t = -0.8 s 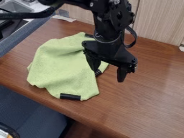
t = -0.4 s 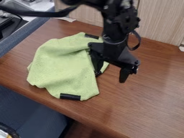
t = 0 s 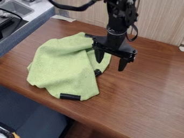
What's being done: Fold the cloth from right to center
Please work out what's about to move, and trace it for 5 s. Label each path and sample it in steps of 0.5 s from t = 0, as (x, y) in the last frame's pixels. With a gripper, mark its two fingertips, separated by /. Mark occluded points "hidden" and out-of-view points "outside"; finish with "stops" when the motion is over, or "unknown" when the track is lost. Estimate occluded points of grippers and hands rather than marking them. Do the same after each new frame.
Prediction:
light green cloth with black tape strips: (68, 66) (68, 66) (69, 66) (70, 67) (74, 71) (80, 73) (76, 73) (73, 74) stops
black robot gripper: (99, 63)/(120, 71) (97, 66)/(116, 75) (99, 69)/(111, 75) (104, 73)/(109, 76) (113, 70)/(117, 73) (119, 46)/(123, 48) (90, 41)/(94, 42) (66, 51)/(70, 52) (54, 57)/(66, 59) (44, 55)/(64, 60) (40, 47)/(61, 52)

